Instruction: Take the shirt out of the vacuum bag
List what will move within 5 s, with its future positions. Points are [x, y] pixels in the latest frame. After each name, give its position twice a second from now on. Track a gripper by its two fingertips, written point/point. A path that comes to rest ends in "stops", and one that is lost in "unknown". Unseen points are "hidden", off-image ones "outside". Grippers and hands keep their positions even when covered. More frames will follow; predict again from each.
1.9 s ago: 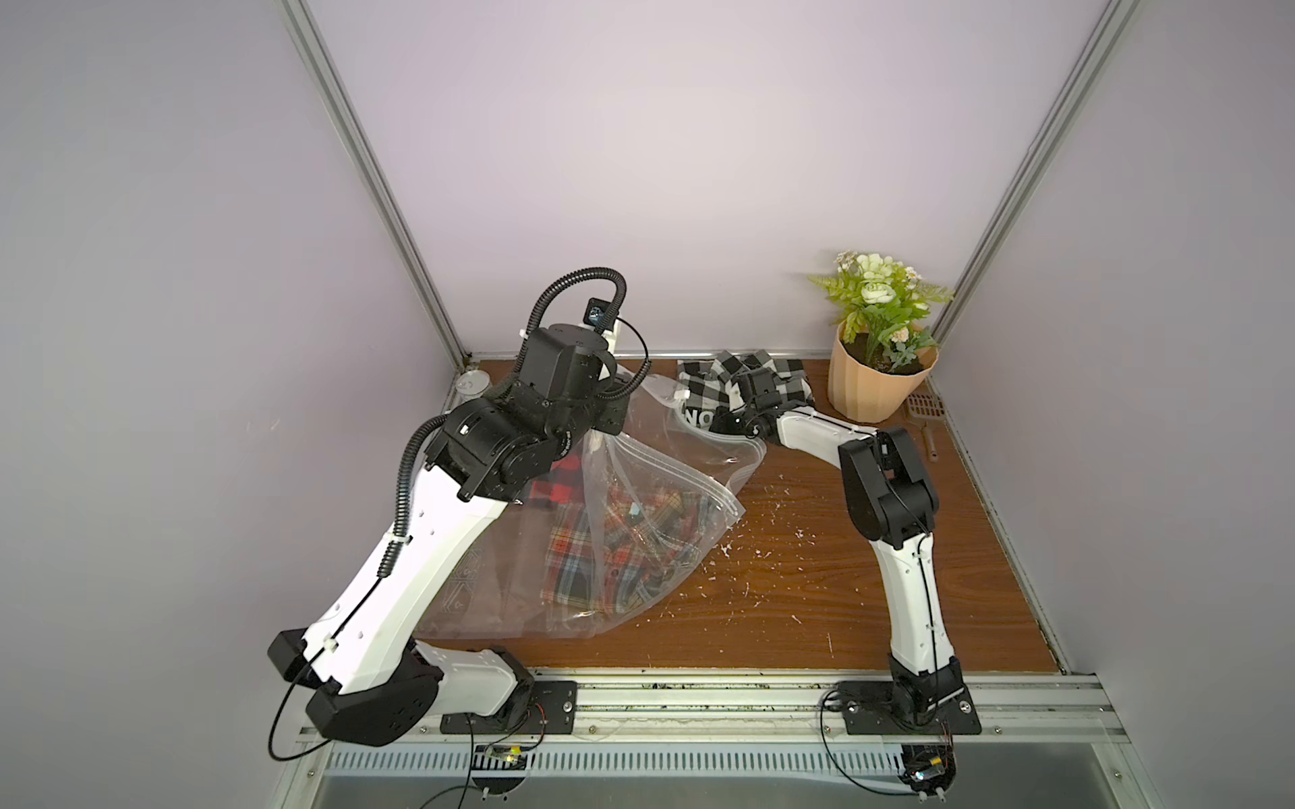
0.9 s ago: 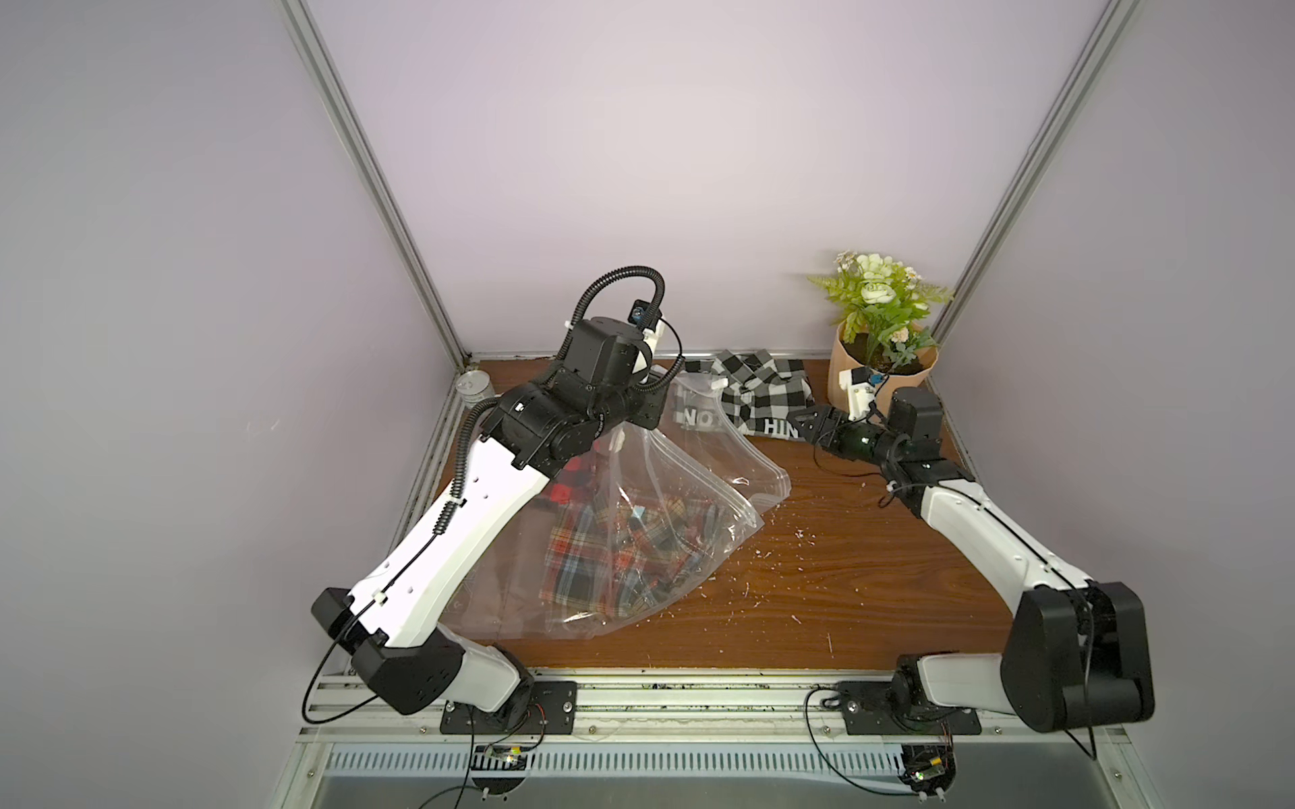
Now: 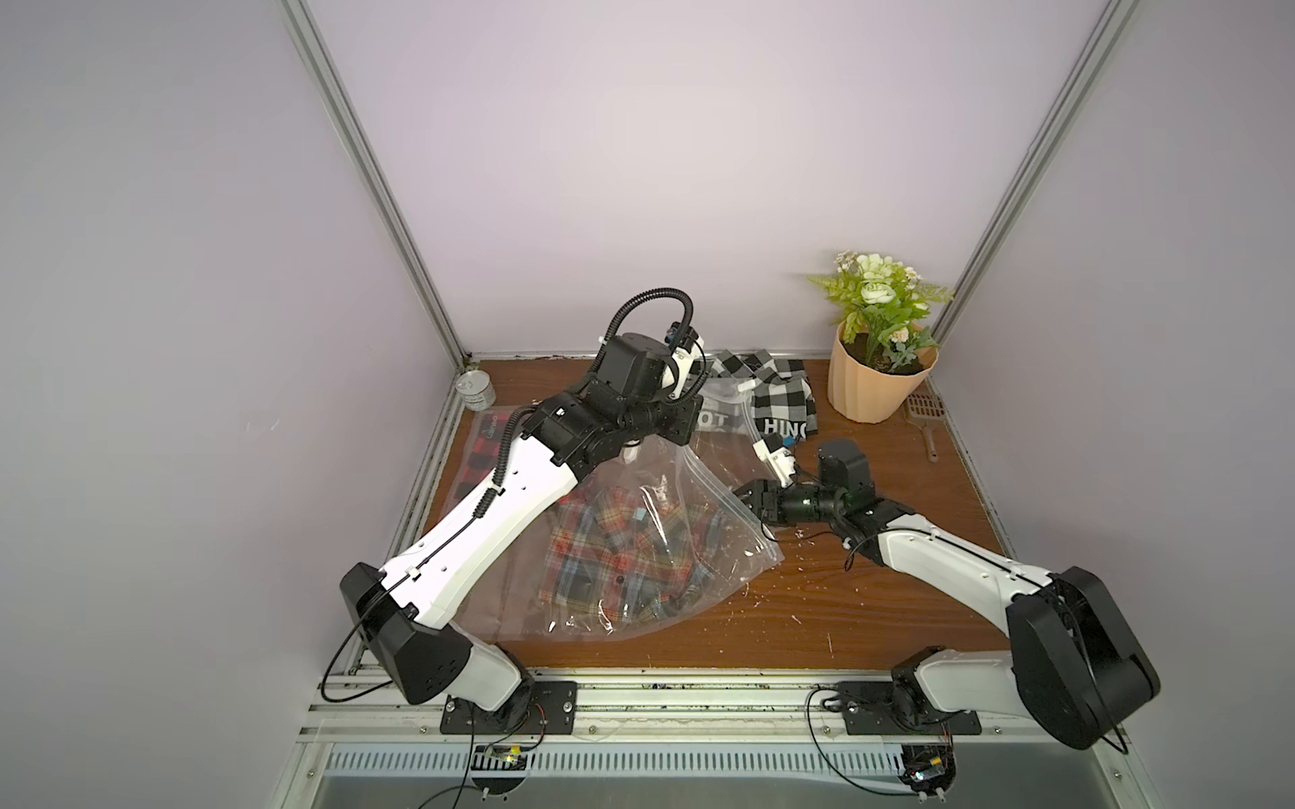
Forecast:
orange and grey plaid shirt: [631, 554] [631, 558] [629, 561] [626, 562] [624, 562] [620, 562] [617, 562] [632, 559] [664, 549] [697, 539] [728, 530]
robot's left gripper: [699, 402]/[699, 402] [718, 412]/[718, 412] [728, 421]/[728, 421] [729, 419]/[729, 419] [731, 420]/[731, 420] [731, 421]/[731, 421] [731, 423]/[731, 423] [726, 426]/[726, 426] [724, 436]/[724, 436] [723, 445]/[723, 445] [722, 449]/[723, 449]
robot's right gripper: [720, 501]/[732, 506] [719, 538]/[736, 544] [716, 555]/[734, 562] [698, 558]/[715, 562] [682, 560]/[698, 563] [675, 555]/[690, 557] [682, 556]/[684, 556] [694, 549]/[696, 549] [725, 534]/[727, 534] [752, 508]/[754, 508] [780, 492]/[782, 492]

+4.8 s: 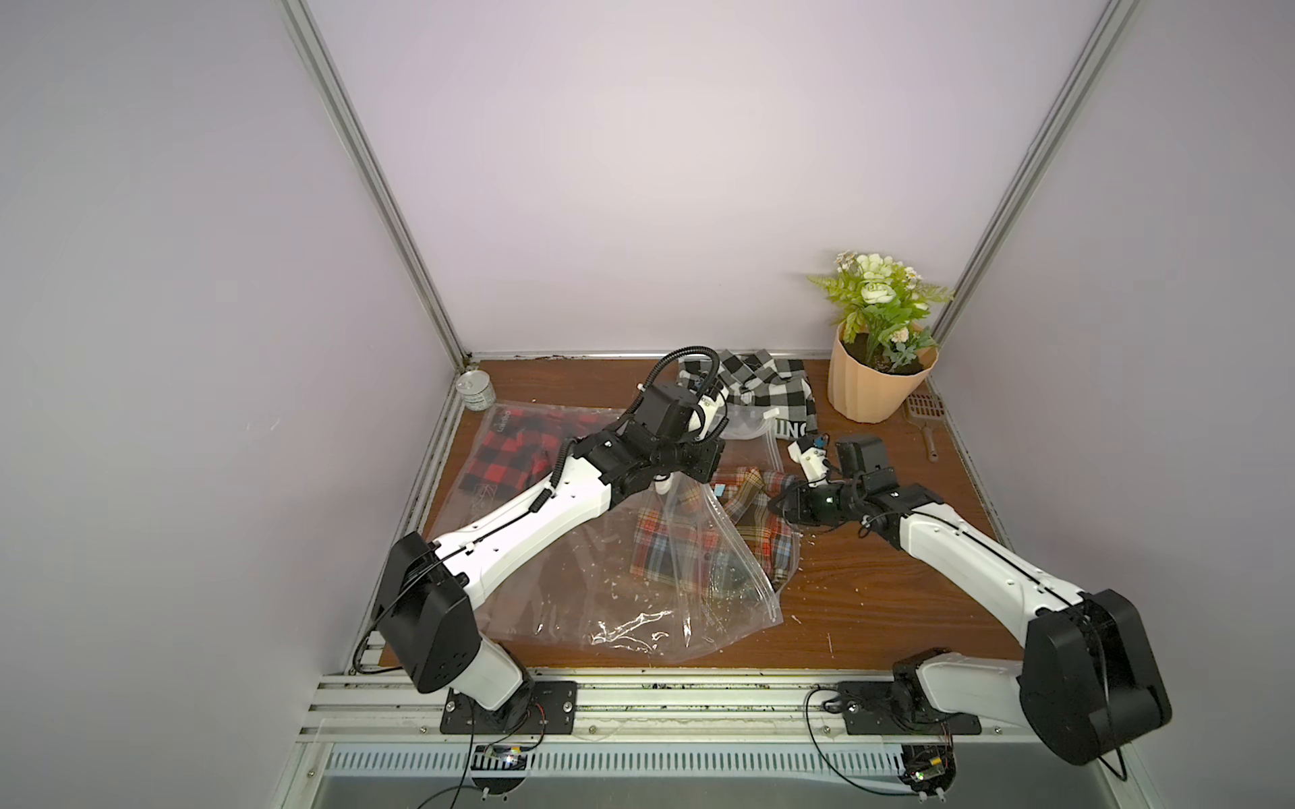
orange and grey plaid shirt: [716, 534] [744, 525] [773, 517] [799, 510] [805, 514] [813, 516] [823, 518] [831, 520] [839, 522] [843, 518] [853, 518]
robot's left gripper: [723, 446]/[723, 446] [723, 451]/[723, 451] [718, 452]/[718, 452] [715, 451]/[715, 451] [711, 449]/[711, 449] [706, 448]/[706, 448] [699, 445]/[699, 445] [694, 443]/[695, 443] [685, 440]/[686, 440] [673, 433]/[673, 433] [658, 428]/[658, 428]
robot's right gripper: [768, 503]/[770, 503] [800, 476]/[802, 476] [838, 468]/[840, 469] [850, 474]/[852, 475] [860, 478]/[862, 479] [870, 480]/[873, 481] [882, 485]/[884, 486] [893, 495]/[896, 496] [899, 500]/[901, 502] [902, 506]/[905, 507] [908, 508]/[911, 509]

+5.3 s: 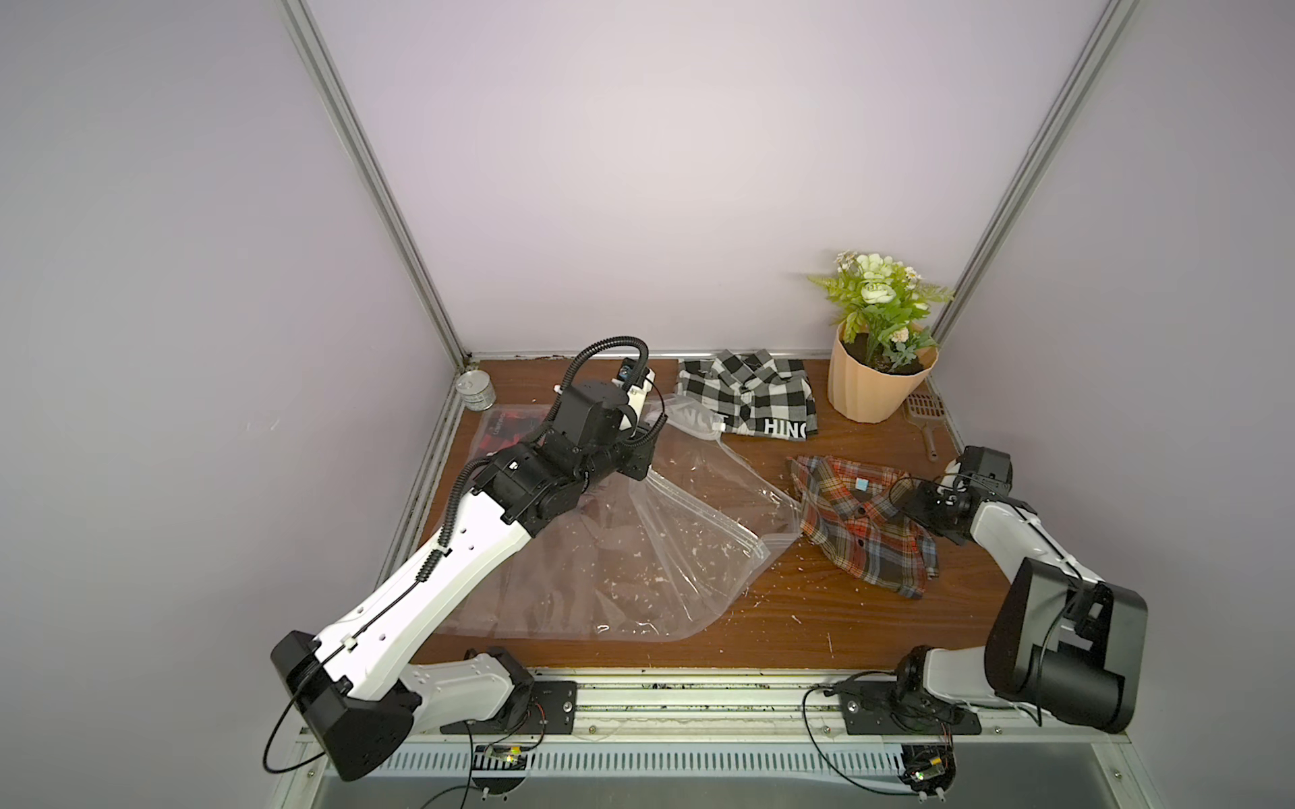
orange and grey plaid shirt: [864, 522] [860, 522] [862, 522] [862, 522] [843, 517] [812, 510] [776, 501] [746, 489] stops
robot's left gripper: [645, 426]/[645, 426] [639, 411]/[639, 411] [644, 392]/[644, 392] [641, 378]/[641, 378] [635, 375]/[636, 375] [631, 368]/[631, 368] [631, 367]/[631, 367] [632, 367]/[633, 367] [634, 367]/[634, 367] [647, 373]/[647, 373] [694, 400]/[694, 400]
robot's right gripper: [915, 508]/[918, 510] [906, 490]/[930, 505] [911, 445]/[949, 466] [848, 505]/[888, 521] [830, 516]/[870, 529] [793, 510]/[830, 518] [751, 506]/[786, 512] [727, 498]/[761, 502] [721, 495]/[755, 498] [727, 473]/[766, 477] [811, 453]/[850, 467]

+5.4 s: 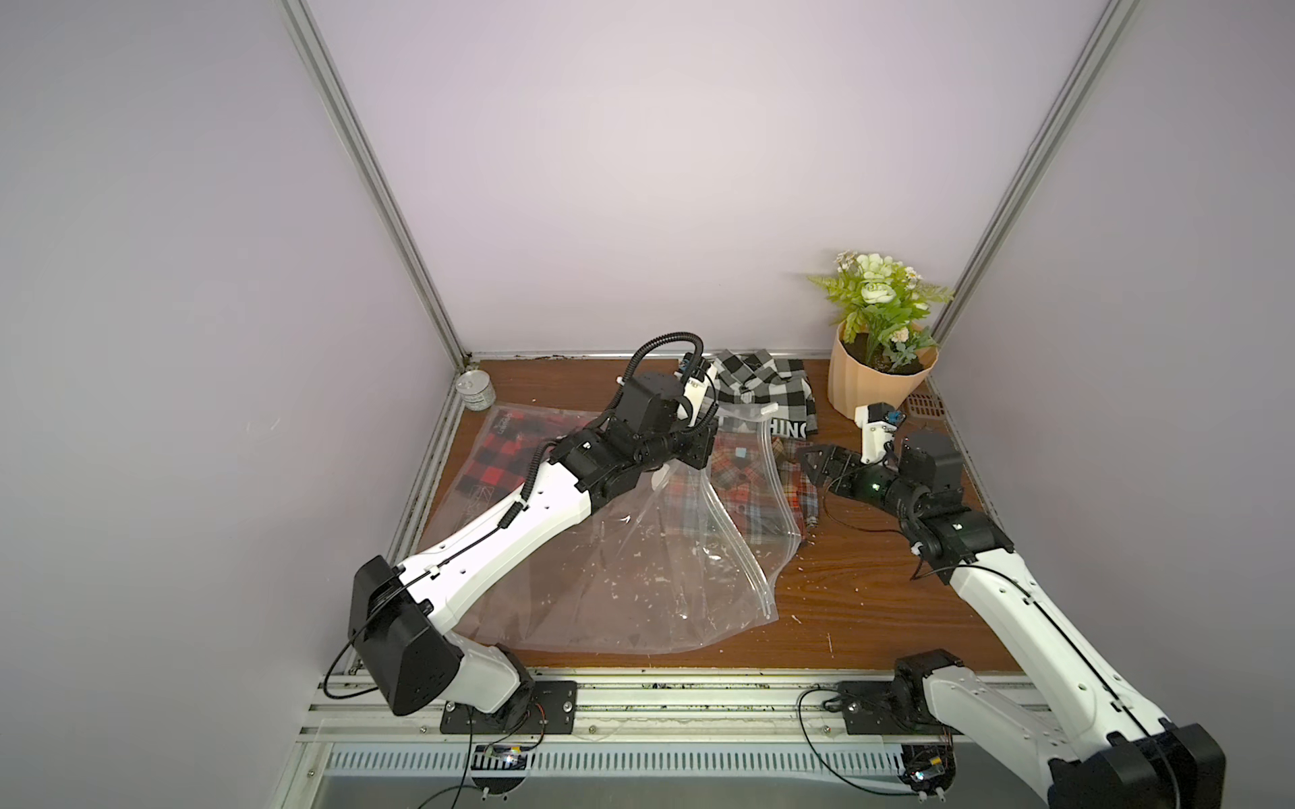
red and black checked shirt: [532, 459] [532, 459] [536, 461] [543, 461] [546, 461] [553, 461] [559, 461] stops
robot's left gripper: [717, 423]/[717, 423] [743, 426]/[743, 426] [769, 427]/[769, 427] [781, 429]/[781, 429] [784, 432]/[784, 432] [793, 430]/[793, 430] [801, 431]/[801, 431] [807, 437]/[807, 437] stops
robot's right gripper: [796, 451]/[825, 460] [744, 488]/[760, 496] [743, 478]/[758, 484] [735, 486]/[749, 495] [699, 497]/[710, 506] [669, 500]/[680, 509] [649, 498]/[661, 508] [623, 491]/[638, 501] [608, 483]/[623, 494] [606, 481]/[619, 489] [614, 489]/[615, 489]

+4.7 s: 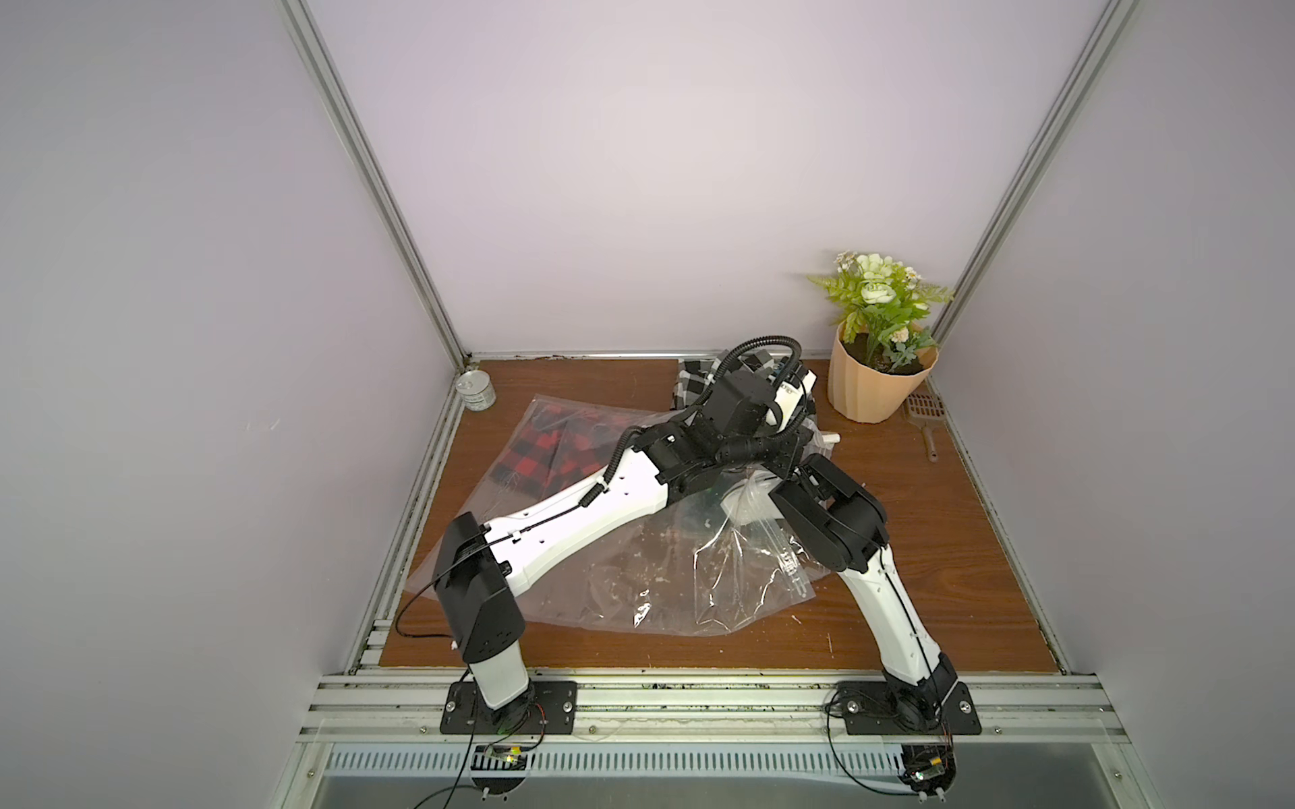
red and black checked shirt: [564, 457] [571, 463] [578, 469] [588, 477] stops
robot's left gripper: [814, 437]/[814, 437] [811, 440]/[811, 440] [802, 447]/[802, 447] [796, 442]/[796, 442] [794, 444]/[794, 444] [795, 444]/[795, 444] [795, 441]/[795, 441] [795, 441]/[795, 441] [795, 442]/[795, 442] [796, 443]/[796, 444] [784, 447]/[785, 447]
robot's right gripper: [611, 486]/[618, 490] [618, 493]/[619, 494] [629, 503]/[629, 503] [647, 502]/[647, 503] [649, 510]/[664, 517] [638, 501]/[659, 510] [639, 495]/[663, 504] [647, 494]/[675, 501] [637, 491]/[661, 498] [635, 489]/[645, 493] [648, 502]/[649, 503]

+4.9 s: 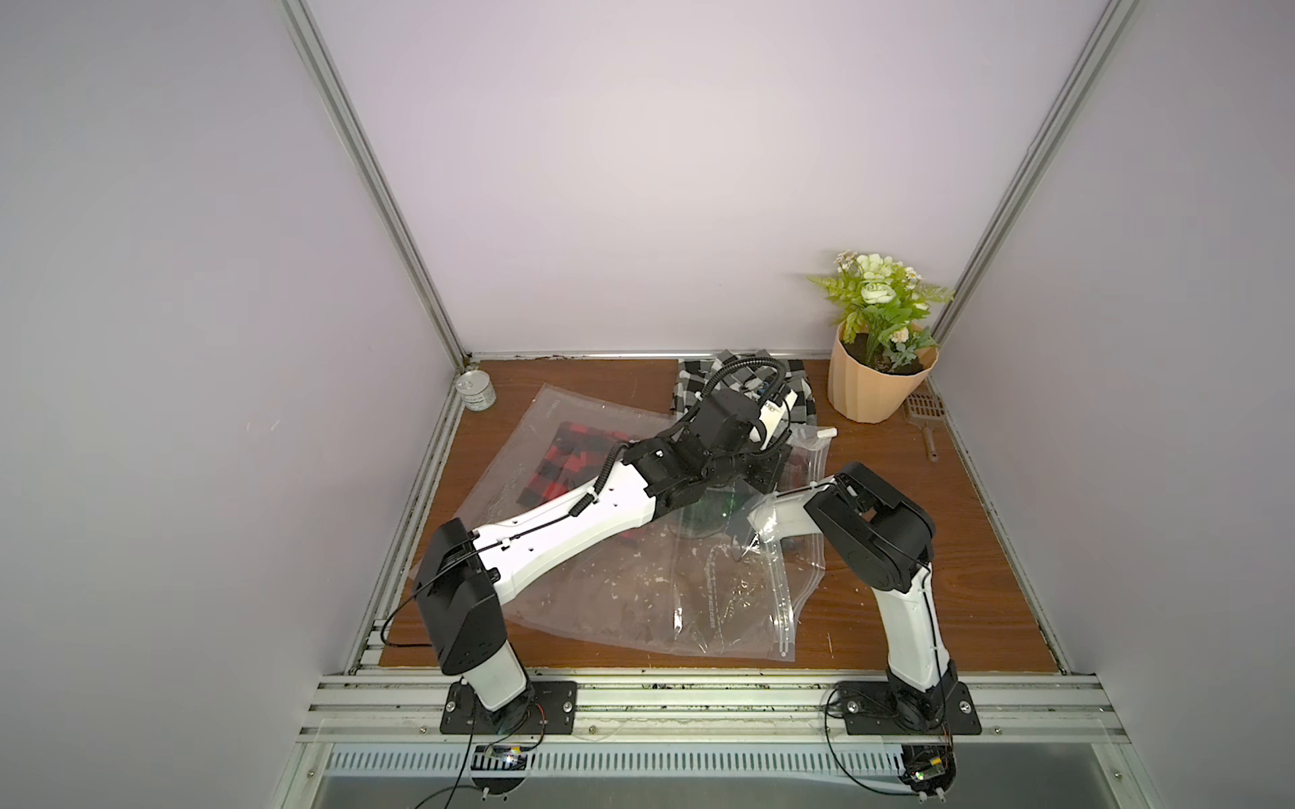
red and black checked shirt: [591, 475] [607, 501] [622, 521] [637, 532] [656, 531] [685, 527] [708, 523] [726, 520] [751, 518] [766, 519] [775, 520]
robot's left gripper: [788, 448]/[788, 448] [774, 446]/[774, 446] [774, 446]/[774, 446] [764, 445]/[764, 445] [754, 448]/[755, 448] [753, 449]/[753, 449] [750, 454]/[750, 454] [746, 452]/[746, 452] stops
robot's right gripper: [647, 499]/[649, 499] [657, 515]/[658, 516] [681, 524]/[682, 525] [697, 531]/[698, 531] [711, 524]/[712, 525] [733, 516]/[735, 517] [753, 517]/[755, 517] [769, 515]/[770, 516] [799, 508]/[800, 509] [816, 509]/[817, 510] [831, 509]/[832, 510]

